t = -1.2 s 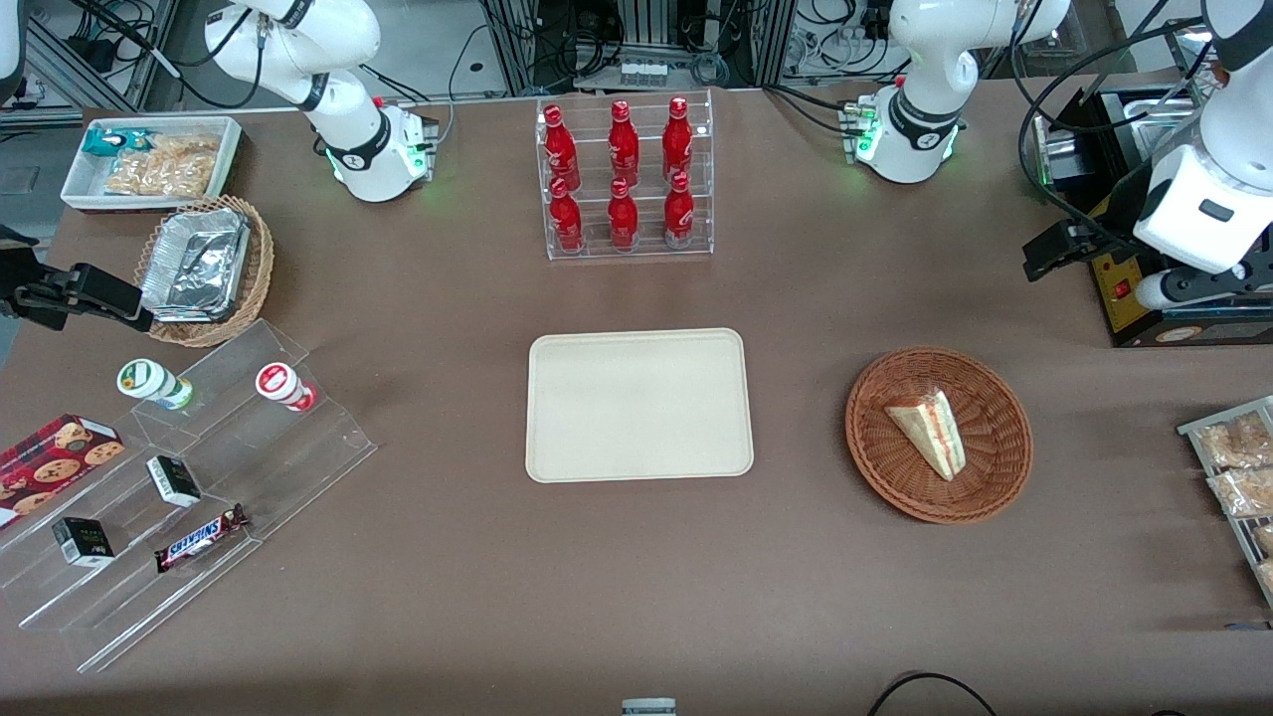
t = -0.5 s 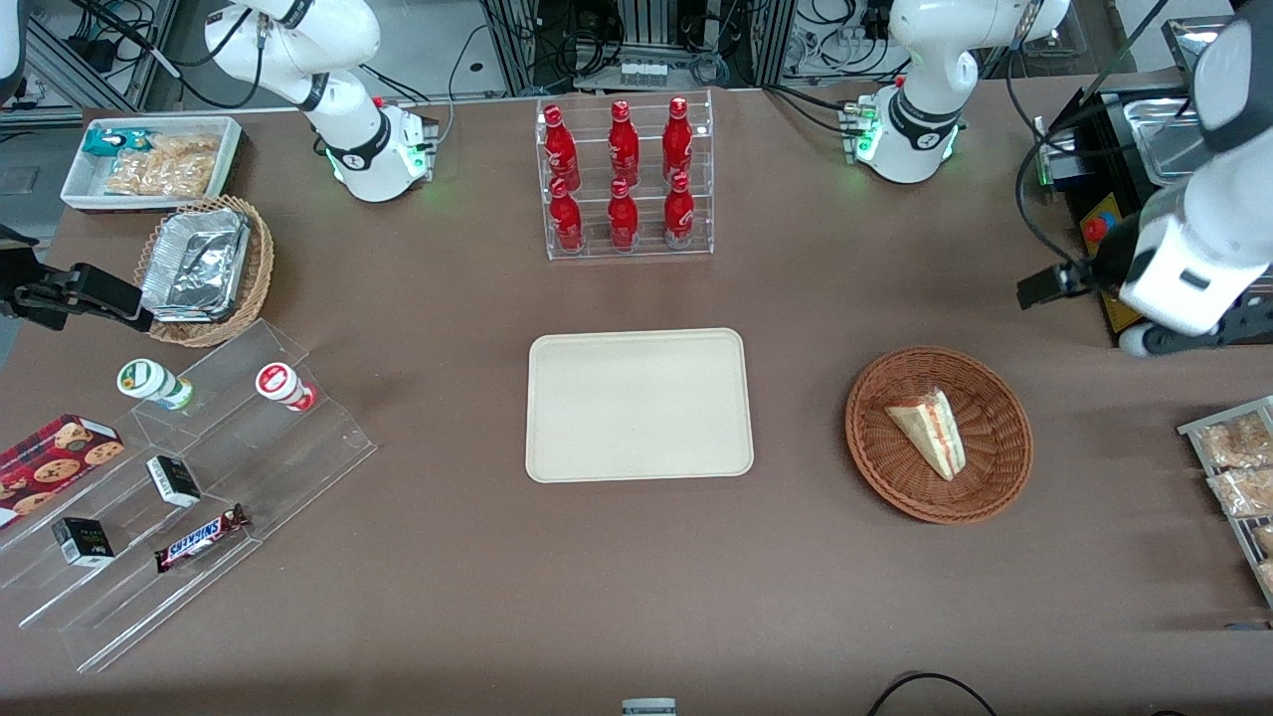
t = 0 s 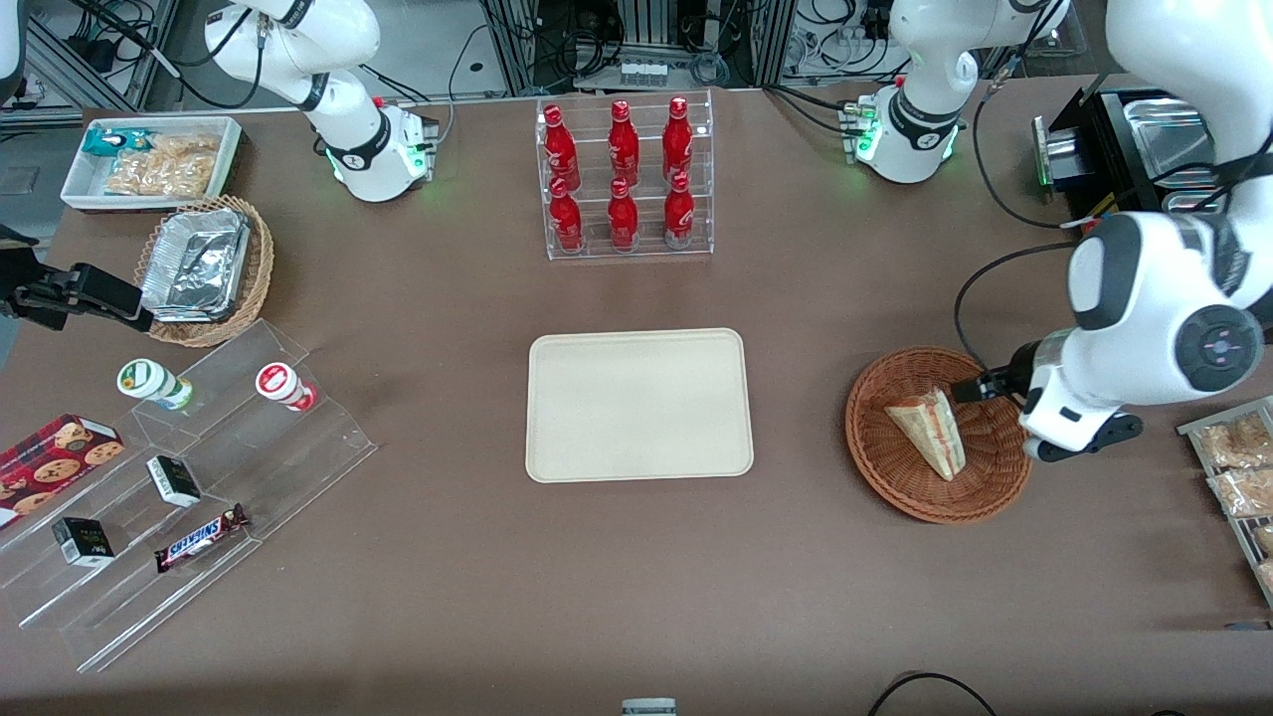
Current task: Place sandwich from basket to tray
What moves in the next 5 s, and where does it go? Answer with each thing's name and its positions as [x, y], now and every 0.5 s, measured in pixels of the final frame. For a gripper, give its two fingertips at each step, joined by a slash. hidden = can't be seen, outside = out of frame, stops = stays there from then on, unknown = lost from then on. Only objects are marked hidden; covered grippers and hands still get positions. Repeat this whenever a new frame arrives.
triangular sandwich: [929, 432] [929, 435] [929, 438] [933, 446] [906, 451] [803, 426] [700, 401] [642, 389] [629, 390] stops
gripper: [958, 389]/[1016, 371] [918, 414]/[962, 383] [898, 422]/[938, 392] [911, 420]/[925, 409] [895, 433]/[903, 429] [757, 383]/[765, 381] [673, 355]/[682, 354] [630, 353]/[642, 351] [616, 362]/[647, 358] [634, 406]/[687, 393] [754, 410]/[813, 384]

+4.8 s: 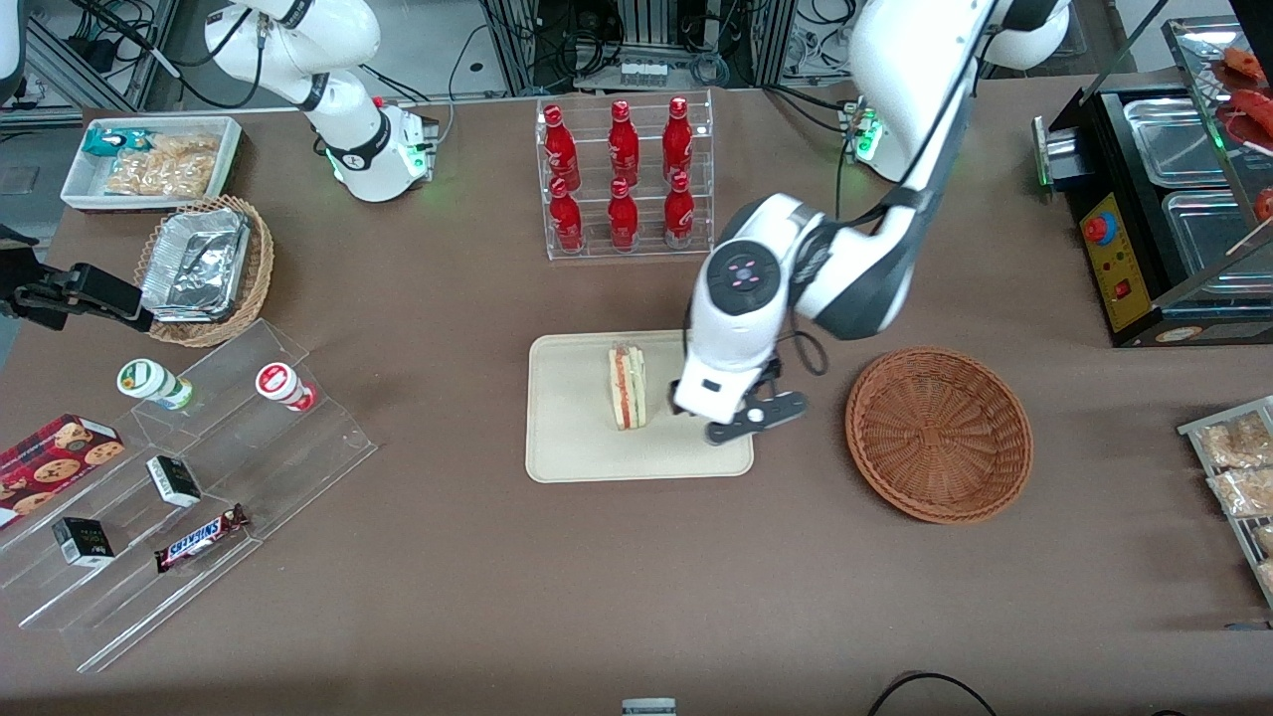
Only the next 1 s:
gripper: [698, 411]/[754, 389] [882, 390]/[949, 367] [1065, 325]/[1141, 310]

